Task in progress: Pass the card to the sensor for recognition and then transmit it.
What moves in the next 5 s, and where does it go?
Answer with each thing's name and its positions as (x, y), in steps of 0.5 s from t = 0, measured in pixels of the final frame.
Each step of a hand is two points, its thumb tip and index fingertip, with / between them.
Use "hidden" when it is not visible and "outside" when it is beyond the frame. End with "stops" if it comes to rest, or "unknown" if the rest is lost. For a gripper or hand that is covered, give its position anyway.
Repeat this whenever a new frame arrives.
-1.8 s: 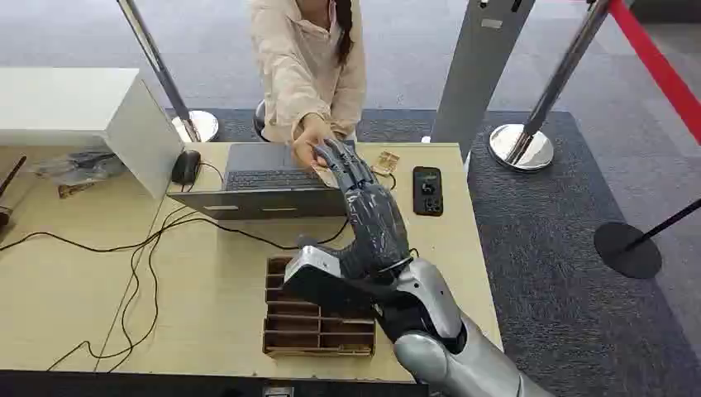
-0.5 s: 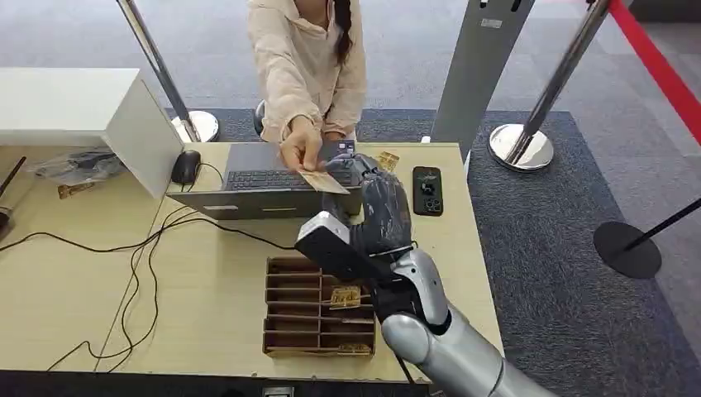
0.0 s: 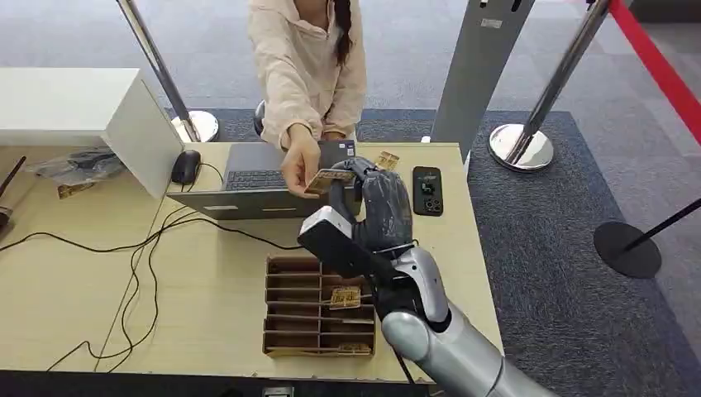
tan printed card: (330, 181) (332, 180) (392, 166) (420, 178) (444, 192) (443, 210) (417, 238) (396, 264) (385, 283) (384, 292) (406, 272)
robot hand: (336, 183)/(333, 169) (338, 181)/(337, 168) (396, 166)/(395, 152) (422, 181)/(422, 167) (447, 196)/(447, 181) (448, 213)/(445, 197) (421, 240)/(417, 224) (399, 265)/(394, 249) (390, 283)/(384, 266) (389, 292)/(383, 274) (409, 272)/(405, 255)
human hand on the left: (310, 182)/(308, 196) (284, 52)/(284, 58) (312, 114)/(310, 122) (319, 117)/(317, 125) (325, 120)/(322, 129) stops

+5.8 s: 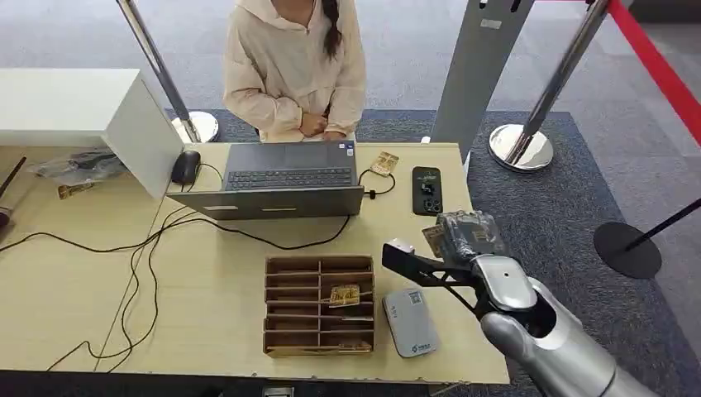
tan printed card: (439, 240) (455, 247) (457, 259) (441, 275) (429, 286) (429, 279) (443, 224) (458, 170) (444, 134) (413, 111) (387, 93)
robot hand: (442, 241)/(439, 225) (458, 249)/(455, 232) (460, 261)/(457, 245) (444, 277)/(441, 261) (432, 287)/(428, 271) (434, 280)/(429, 265) (449, 226)/(447, 212) (465, 173)/(466, 159) (452, 138)/(454, 124) (421, 116)/(422, 101) (395, 100)/(395, 83)
human hand on the left: (325, 121)/(322, 129) (325, 121)/(322, 129) (325, 121)/(322, 129) (325, 121)/(322, 129) (325, 121)/(322, 129) (333, 126)/(328, 136) (369, 153)/(359, 168) (406, 180)/(391, 200) (422, 216)/(402, 235) (424, 259)/(399, 272) (424, 279)/(398, 288)

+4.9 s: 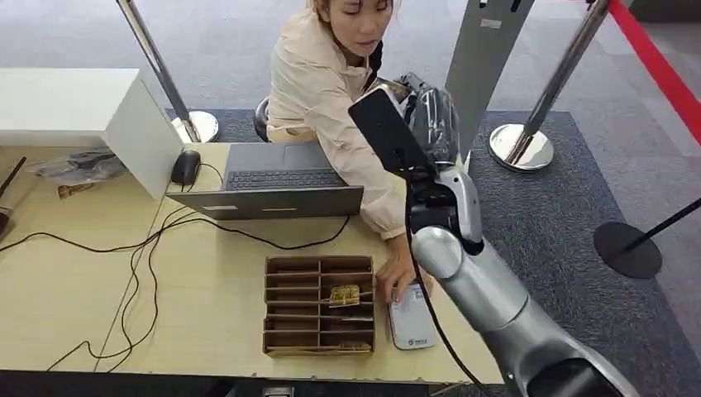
tan printed card: (388, 92) (382, 99) (376, 97) (367, 101) (366, 121) (373, 148) (377, 165) stops
robot hand: (395, 99)/(396, 82) (392, 103)/(389, 88) (387, 103)/(383, 87) (382, 104)/(372, 78) (389, 125)/(389, 82) (404, 157)/(427, 95) (425, 200)/(472, 118) (421, 242)/(458, 167) (382, 288)/(377, 226) (370, 296)/(363, 270) (353, 285)/(346, 237)
human hand on the left: (426, 293)/(398, 302) (416, 222)/(401, 234) (381, 137)/(372, 146) (366, 103)/(360, 111) (371, 113)/(369, 124) (378, 127)/(380, 142) (381, 134)/(383, 152) (367, 122)/(379, 123) (330, 121)/(332, 130) stops
human hand on the right: outside outside (325, 136)/(325, 141) outside outside outside (323, 134)/(323, 140) (324, 134)/(323, 140) (314, 114)/(307, 130) stops

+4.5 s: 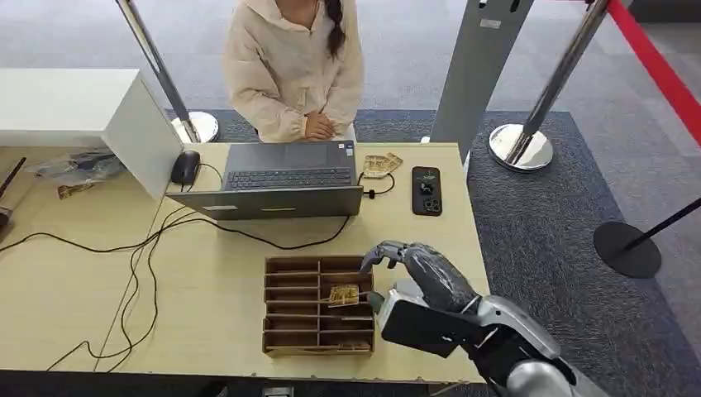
robot hand: (370, 296)/(363, 270) (353, 285)/(346, 237) (329, 292)/(322, 247) (319, 295)/(314, 268) (314, 295)/(309, 268) (316, 297)/(311, 274) (321, 303)/(318, 274) (331, 306)/(330, 280) (343, 307)/(343, 290) (349, 310)/(349, 285) (349, 309)/(354, 277)

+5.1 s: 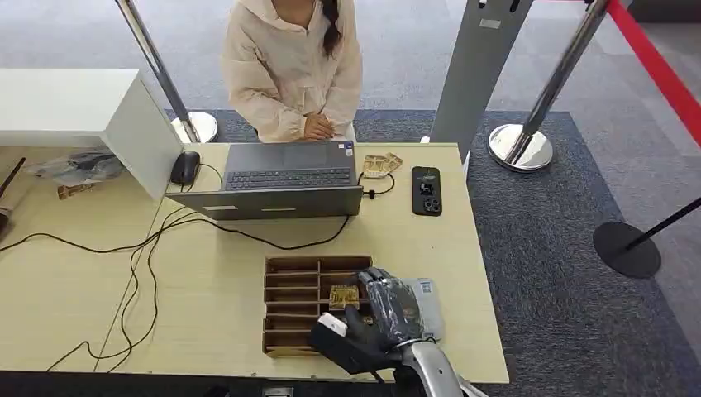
robot hand: (349, 308)/(356, 276) (350, 304)/(354, 284) (347, 308)/(356, 255) (346, 311)/(362, 242) (350, 308)/(364, 248) (358, 304)/(364, 258) (365, 300)/(364, 269) (355, 306)/(352, 274) (346, 311)/(341, 280) (337, 317)/(330, 288) (333, 328)/(328, 307)

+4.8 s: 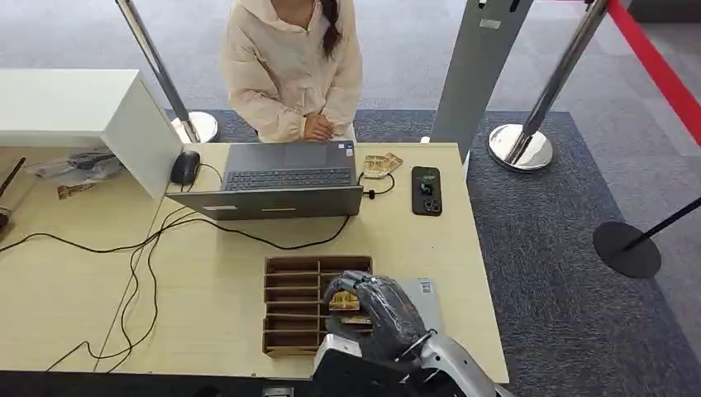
robot hand: (331, 320)/(325, 299) (336, 340)/(331, 318) (337, 340)/(334, 321) (336, 344)/(325, 290) (334, 346)/(323, 299) (332, 346)/(322, 310) (332, 344)/(323, 320) (331, 338)/(327, 323) (331, 334)/(330, 325) (331, 335)/(330, 326) (331, 343)/(324, 290)
human hand on the right: (314, 115)/(307, 135) (314, 115)/(307, 135) (314, 115)/(307, 135) (314, 115)/(307, 135) (316, 117)/(308, 136) (316, 123)/(310, 138) (307, 137)/(308, 143) (305, 136)/(307, 143) outside outside outside

